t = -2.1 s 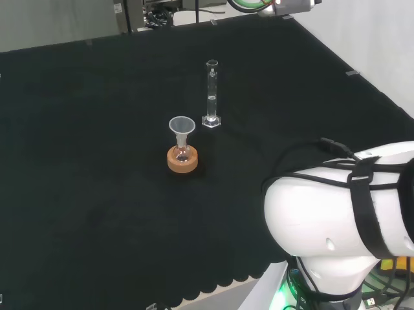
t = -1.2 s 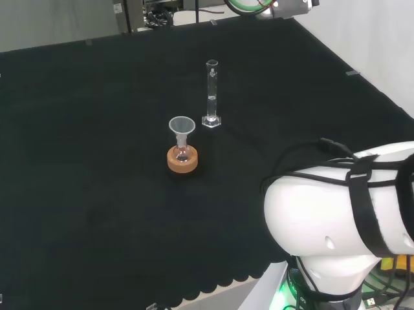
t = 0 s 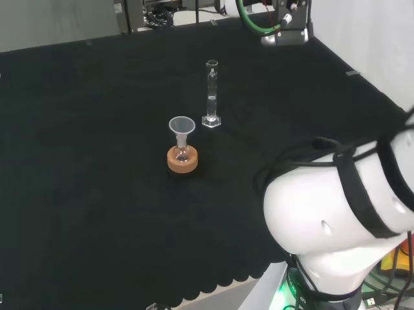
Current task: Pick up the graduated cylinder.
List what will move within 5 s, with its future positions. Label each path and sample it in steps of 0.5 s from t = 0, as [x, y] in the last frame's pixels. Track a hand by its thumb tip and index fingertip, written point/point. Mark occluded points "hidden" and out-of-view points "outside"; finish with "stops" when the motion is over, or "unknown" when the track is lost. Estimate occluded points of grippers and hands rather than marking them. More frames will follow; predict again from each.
white and black robot hand: [217, 6]/[224, 0] [218, 22]/[225, 8] [221, 35]/[227, 15] [232, 29]/[239, 11] [242, 9]/[250, 4] [236, 42]/[244, 27] [231, 74]/[237, 49] [225, 86]/[231, 57] [219, 90]/[224, 61] [214, 94]/[217, 65] [210, 96]/[213, 67]

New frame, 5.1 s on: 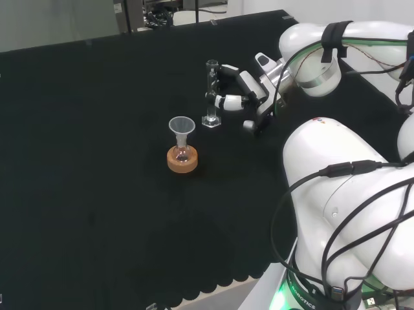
glass graduated cylinder: [212, 95] [212, 95] [212, 95] [212, 95] [212, 95] [212, 95] [212, 95] [211, 94] [211, 92] [212, 90] [218, 87]
white and black robot hand: [209, 96]/[212, 68] [207, 97]/[210, 71] [206, 98]/[208, 73] [206, 98]/[208, 74] [206, 97]/[207, 74] [206, 96]/[206, 74] [206, 95]/[205, 74] [206, 94]/[204, 75] [206, 93]/[202, 76] [207, 91]/[202, 76] [212, 88]/[208, 73]

